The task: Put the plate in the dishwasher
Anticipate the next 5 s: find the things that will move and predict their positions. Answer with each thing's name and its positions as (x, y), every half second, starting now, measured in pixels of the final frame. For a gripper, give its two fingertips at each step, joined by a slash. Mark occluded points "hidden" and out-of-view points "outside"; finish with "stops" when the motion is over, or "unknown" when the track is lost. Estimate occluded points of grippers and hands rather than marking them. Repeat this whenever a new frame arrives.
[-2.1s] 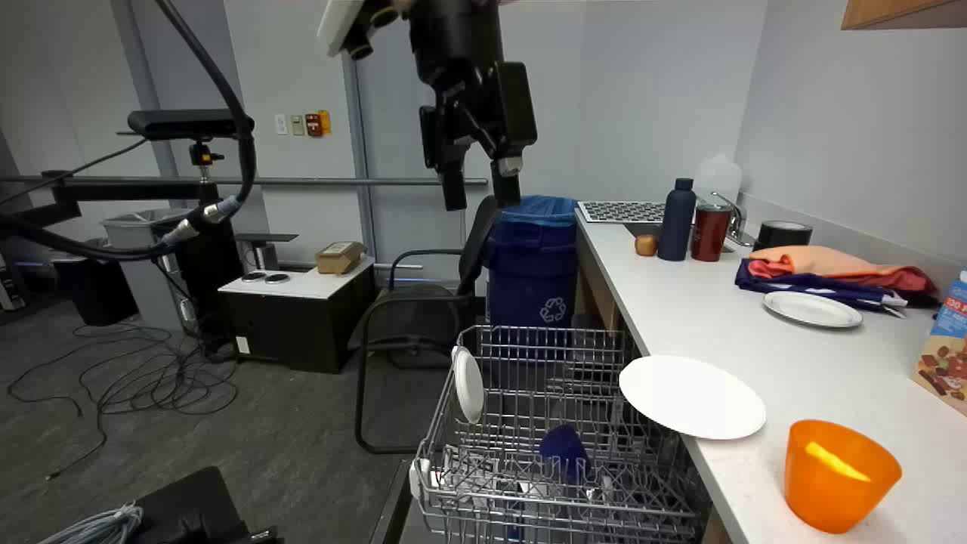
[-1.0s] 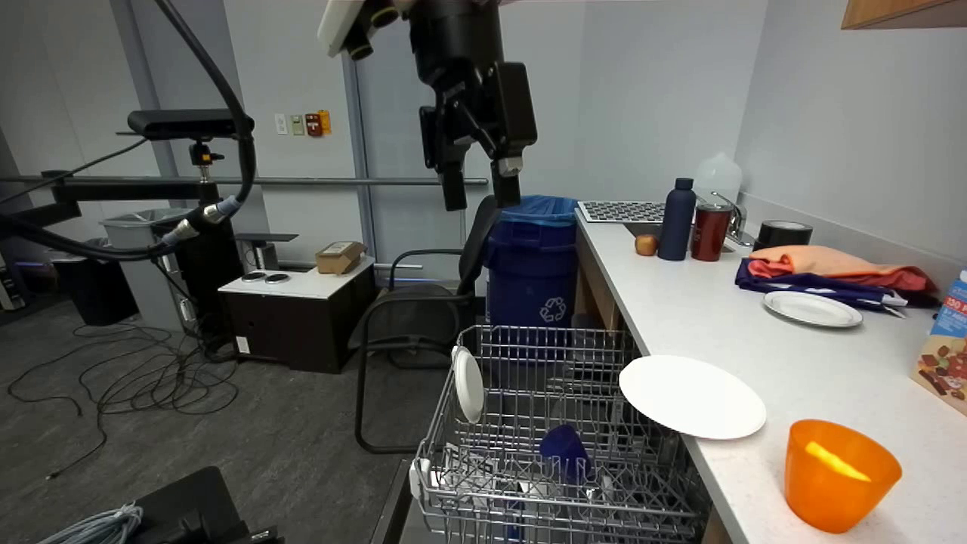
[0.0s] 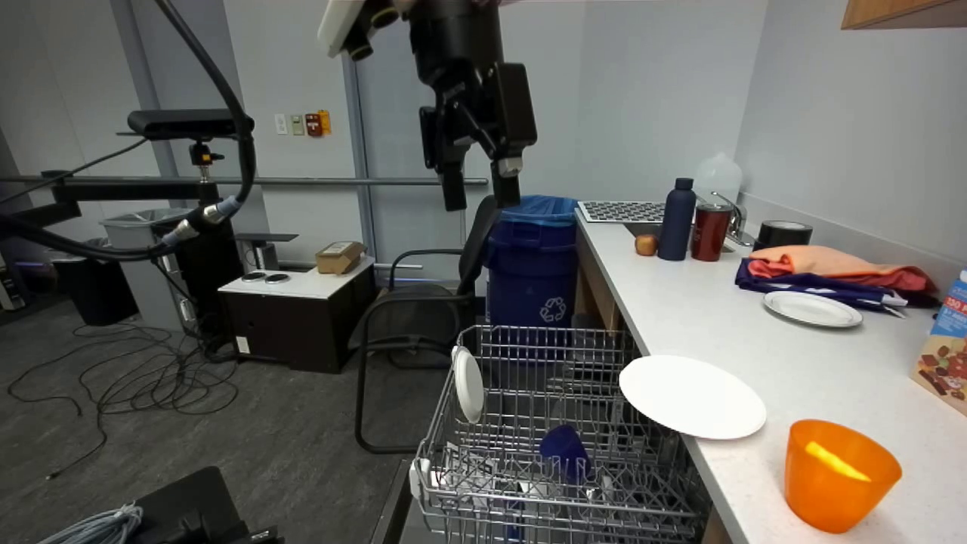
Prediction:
gripper: (510, 204)/(462, 209) (514, 204)/(464, 210) (517, 201)/(469, 207) (517, 201)/(469, 207) (517, 201)/(469, 207) (514, 203)/(467, 209) (531, 220)/(483, 222) (564, 254)/(516, 255) (613, 293)/(560, 304) (612, 301)/(562, 311) (612, 303)/(562, 313)

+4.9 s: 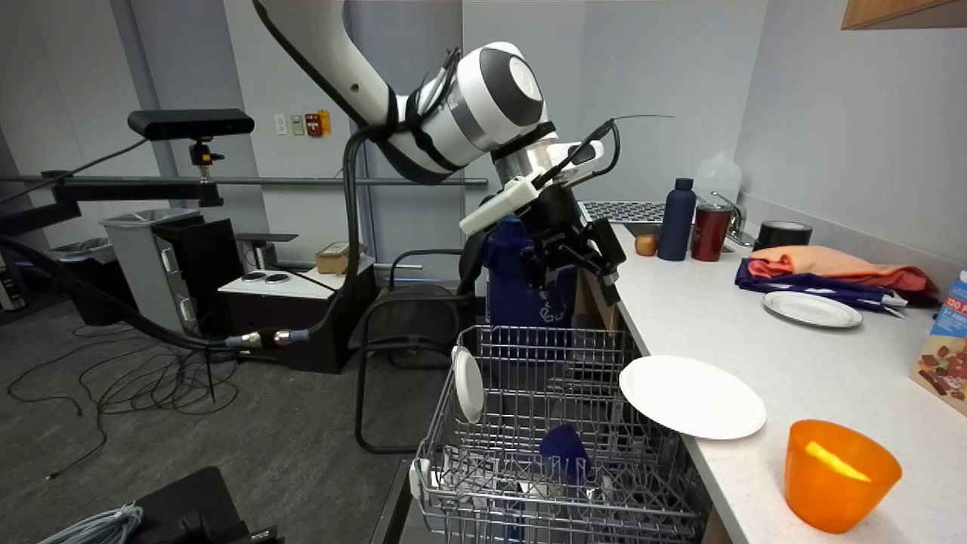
gripper: (613, 302)/(563, 312) (615, 319)/(567, 328) (634, 328)/(587, 340) (677, 359)/(626, 374) (662, 364)/(613, 376) (628, 313)/(583, 323) (635, 331)/(589, 344) (679, 344)/(627, 362) (666, 353)/(615, 367) (654, 345)/(607, 355) (652, 336)/(607, 346)

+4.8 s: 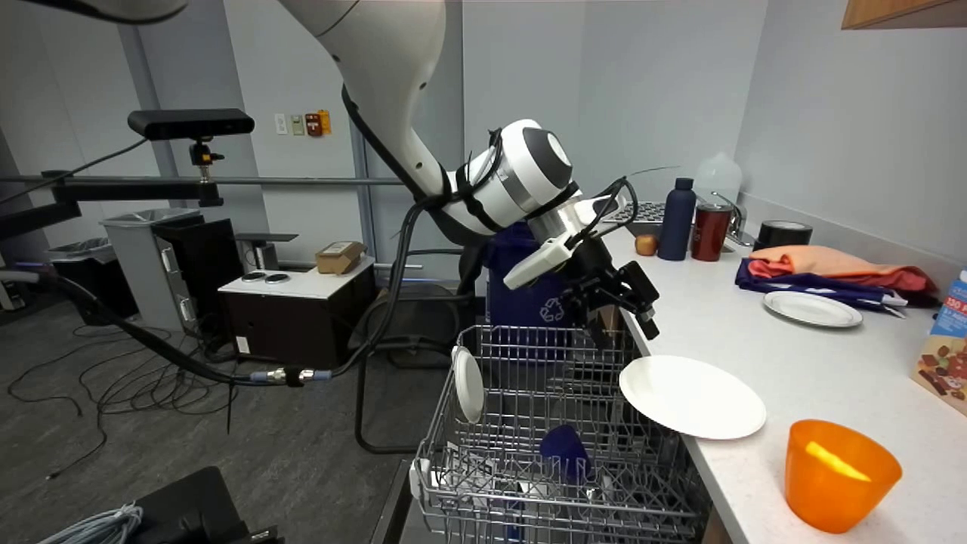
large white plate: (692, 397) (692, 397) (692, 397) (692, 397) (689, 395) (670, 380) (651, 365) (618, 354) (566, 356) (531, 368) (515, 364)
gripper: (652, 335)/(607, 346) (651, 341)/(605, 351) (651, 362)/(606, 372) (662, 368)/(619, 382) (656, 376)/(634, 383) (643, 369)/(641, 369) (629, 344)/(627, 345) (585, 326)/(584, 326) (538, 325)/(536, 325) (502, 344)/(500, 343) (476, 334)/(474, 334)

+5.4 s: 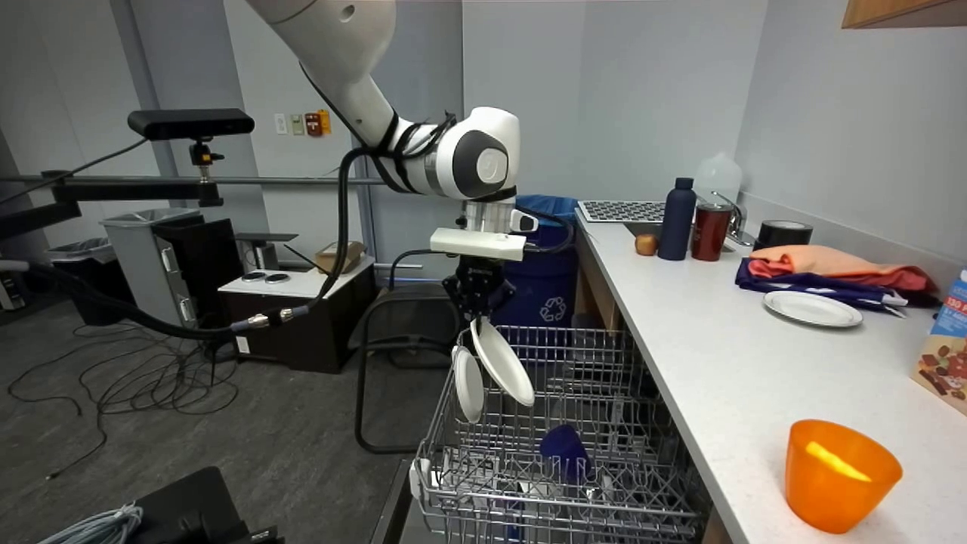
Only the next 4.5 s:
large white plate: (502, 361) (500, 364) (496, 363) (501, 359) (503, 358) (506, 357) (508, 357) (495, 379) (482, 401) (473, 416)
gripper: (478, 333)/(476, 333) (477, 334)/(475, 334) (473, 334)/(471, 333) (477, 331)/(475, 330) (485, 328)/(483, 328) (485, 328)/(483, 328) (485, 328)/(483, 328) (494, 331)/(473, 327) (512, 322)/(468, 315) unknown

